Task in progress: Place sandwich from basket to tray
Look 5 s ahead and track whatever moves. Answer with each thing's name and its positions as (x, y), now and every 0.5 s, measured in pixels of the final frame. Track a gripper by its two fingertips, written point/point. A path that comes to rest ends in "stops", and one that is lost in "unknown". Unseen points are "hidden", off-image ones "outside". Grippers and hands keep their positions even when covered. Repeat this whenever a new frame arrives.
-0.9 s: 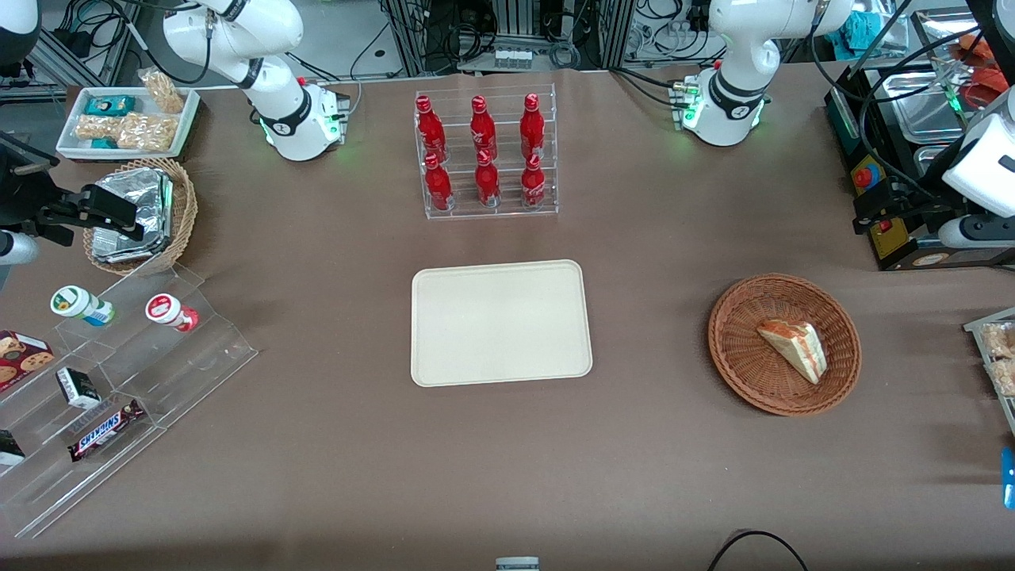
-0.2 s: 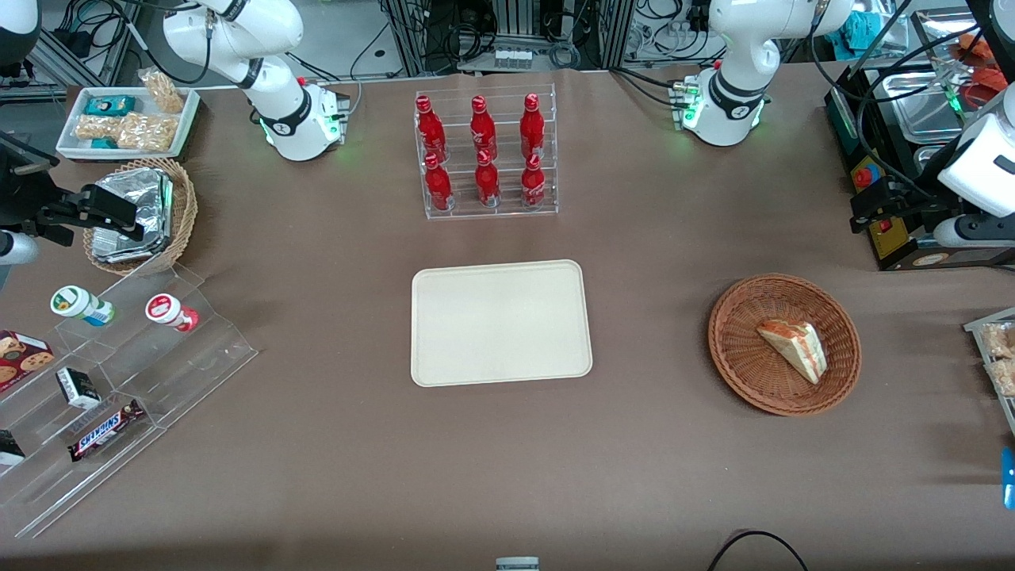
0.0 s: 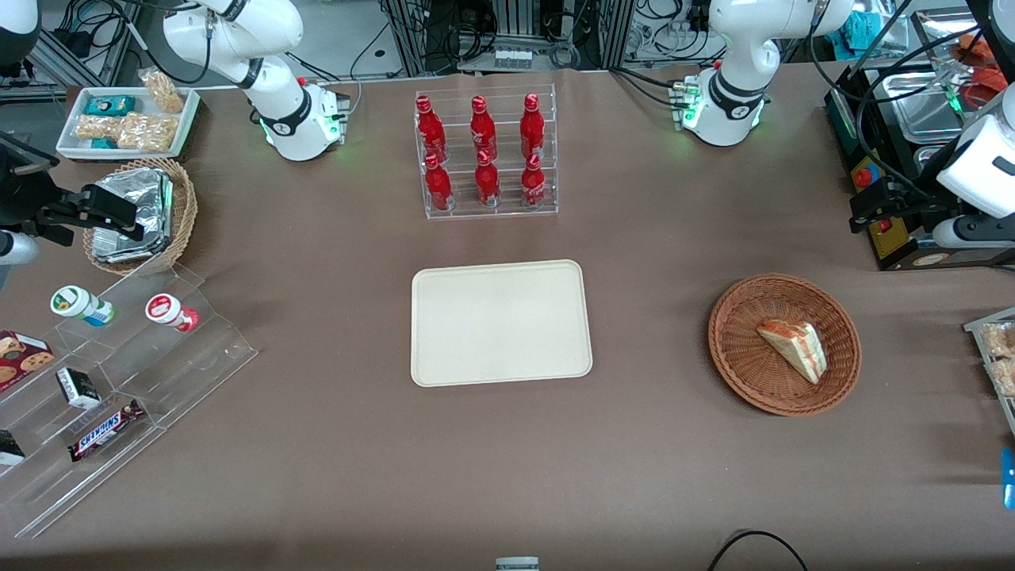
triangular sandwich: (796, 347) (796, 347) (796, 347) (796, 347) (796, 347) (796, 347) (801, 338) (714, 337) (609, 339) (520, 325) (498, 319)
gripper: (855, 227)/(922, 226) (833, 247)/(894, 246) (790, 299)/(841, 298) (801, 322)/(845, 308) (800, 349)/(828, 318) (784, 358)/(807, 328) (795, 330)/(807, 319) (742, 315)/(749, 312) (608, 318)/(614, 316) (514, 305)/(521, 304) (495, 300)/(501, 300)

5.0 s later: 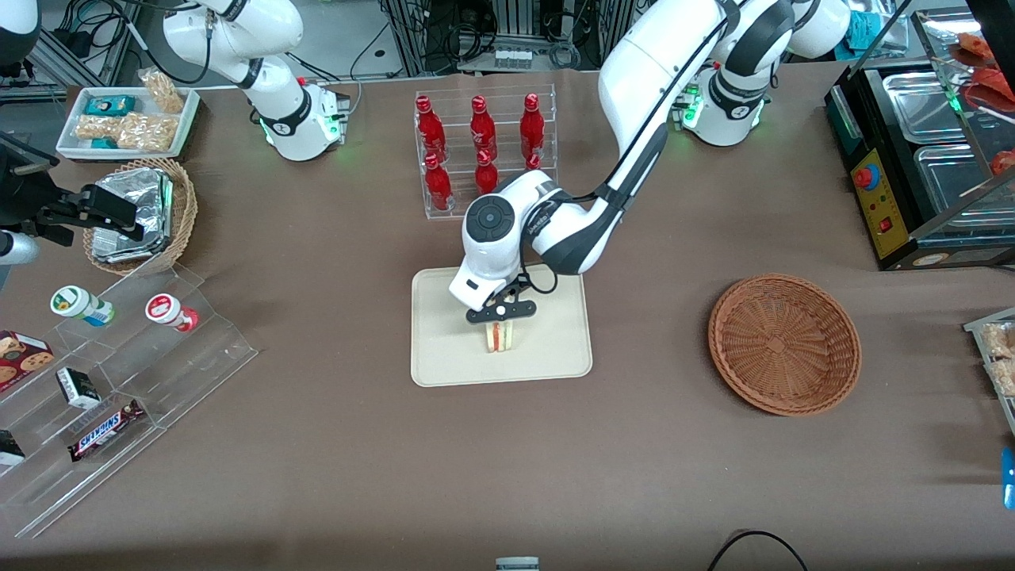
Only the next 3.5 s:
gripper: (495, 300)/(501, 300) (481, 303)/(509, 298) (490, 300)/(537, 290) (584, 313)/(632, 301) (679, 287)/(731, 283) (768, 244)/(825, 247) (823, 235)/(886, 239) (875, 238)/(942, 238)

